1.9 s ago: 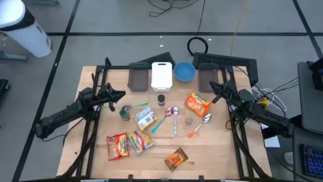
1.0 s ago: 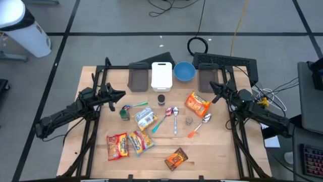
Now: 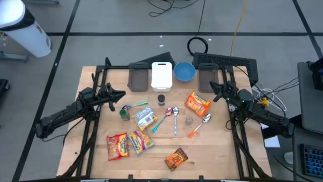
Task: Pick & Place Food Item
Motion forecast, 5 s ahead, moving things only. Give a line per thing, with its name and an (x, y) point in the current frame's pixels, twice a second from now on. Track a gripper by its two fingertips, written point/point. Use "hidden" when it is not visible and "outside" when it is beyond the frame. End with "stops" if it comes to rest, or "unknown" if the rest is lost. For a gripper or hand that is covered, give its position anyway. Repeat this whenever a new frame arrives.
robot's left gripper: (126, 93)/(127, 94) (126, 93)/(126, 94) (125, 91)/(125, 92) (121, 85)/(120, 86) (109, 78)/(107, 79) (123, 82)/(123, 84) (134, 89)/(134, 90) (145, 85)/(145, 87) (153, 80)/(154, 82) (133, 91)/(136, 96) (128, 92)/(128, 100)
robot's right gripper: (207, 85)/(207, 85) (207, 85)/(207, 85) (206, 82)/(206, 82) (181, 88)/(181, 88) (168, 97)/(168, 97) (169, 92)/(169, 91) (170, 95)/(170, 91) (170, 96)/(170, 90) (170, 96)/(170, 89) (174, 87)/(174, 81) (171, 79)/(173, 73)

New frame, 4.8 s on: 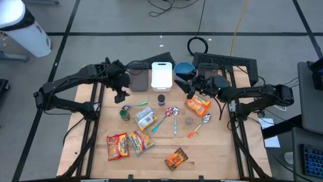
robot's left gripper: (129, 88)/(130, 96) (124, 100)/(125, 107) (134, 95)/(135, 103) (135, 102)/(136, 109) (137, 103)/(138, 110) (137, 103)/(138, 110) (138, 101)/(139, 108) (137, 102)/(138, 109) (136, 102)/(137, 109) (136, 105)/(137, 108) (137, 106)/(137, 107)
robot's right gripper: (174, 79)/(176, 73) (170, 79)/(173, 73) (168, 82)/(170, 77) (168, 84)/(170, 79) (168, 84)/(170, 79) (168, 86)/(170, 81) stops

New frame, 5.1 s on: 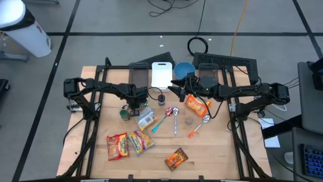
iridescent metal spoon: (134, 105) (135, 100) (136, 95) (136, 90) (139, 94) (143, 97) (146, 99) (150, 100) stops
robot's left gripper: (137, 106)/(137, 107) (136, 106)/(136, 106) (132, 101)/(132, 102) (139, 90)/(139, 90) (145, 91)/(145, 92) (146, 98)/(146, 99) (152, 100)/(152, 100) (155, 101)/(155, 101) stops
robot's right gripper: (168, 87)/(170, 82) (168, 87)/(171, 82) (168, 87)/(170, 82) (168, 87)/(171, 82) (167, 92)/(169, 83) (167, 90)/(167, 80) (167, 97)/(166, 86) (167, 98)/(166, 87) (167, 96)/(166, 89) (167, 96)/(166, 91) (167, 94)/(167, 94)

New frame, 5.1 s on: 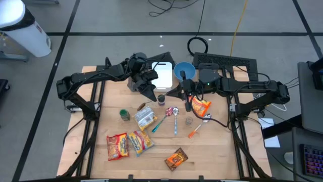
iridescent metal spoon: (152, 101) (152, 99) (152, 98) (155, 90) (157, 83) (162, 67) (167, 55) (167, 57) (167, 62) (167, 65) (167, 66)
robot's left gripper: (155, 101)/(155, 101) (157, 99)/(157, 99) (158, 94)/(157, 94) (158, 79)/(155, 79) (152, 64)/(149, 64) (140, 46)/(137, 49) (138, 55)/(139, 60) (144, 66)/(146, 70) (151, 72)/(152, 76) (152, 68)/(154, 71) (155, 66)/(156, 69)
robot's right gripper: (167, 94)/(167, 94) (167, 93)/(167, 93) (167, 93)/(167, 93) (167, 90)/(167, 90) (172, 79)/(172, 79) (178, 65)/(178, 65) (184, 54)/(184, 54) (183, 60)/(183, 60) (183, 69)/(183, 69) (183, 70)/(183, 70) (183, 72)/(183, 72)

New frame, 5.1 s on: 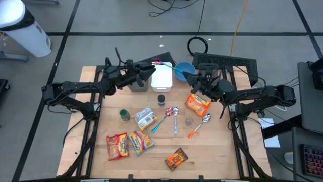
iridescent metal spoon: (167, 66) (165, 68) (164, 69) (163, 69) (163, 69) (163, 70) (163, 72) (163, 72) (161, 74) (150, 74) (138, 72)
robot's left gripper: (155, 66)/(156, 69) (155, 65)/(156, 69) (154, 64)/(155, 67) (154, 65)/(156, 68) (155, 66)/(155, 67) (155, 66)/(155, 66) (156, 67)/(156, 67) (156, 69)/(156, 69) (153, 68)/(153, 68) (141, 67)/(141, 67) (131, 64)/(131, 64)
robot's right gripper: (182, 72)/(182, 72) (180, 74)/(180, 74) (179, 75)/(179, 75) (179, 75)/(179, 75) (179, 75)/(179, 75) (178, 76)/(178, 76) (178, 77)/(178, 76) (179, 77)/(179, 74) (182, 74)/(182, 71) (185, 68)/(186, 65) (188, 68)/(189, 65)

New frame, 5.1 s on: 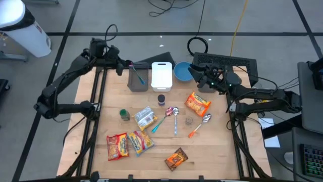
iridescent metal spoon: (136, 72) (135, 67) (133, 72) (133, 75) (137, 74) (135, 75) (137, 77) (136, 80) (137, 81) (138, 80) (138, 78)
robot's left gripper: (130, 63)/(130, 63) (132, 59)/(132, 59) (132, 64)/(132, 64) (134, 69)/(134, 69) (138, 65)/(138, 65) (136, 69)/(136, 69) (139, 70)/(139, 70) (139, 73)/(139, 73) (141, 71)/(141, 72) (140, 70)/(141, 71) (139, 60)/(143, 64)
robot's right gripper: (188, 68)/(189, 65) (186, 70)/(188, 67) (186, 71)/(188, 68) (185, 72)/(188, 70) (185, 73)/(187, 71) (184, 75)/(187, 72) (184, 76)/(186, 73) stops

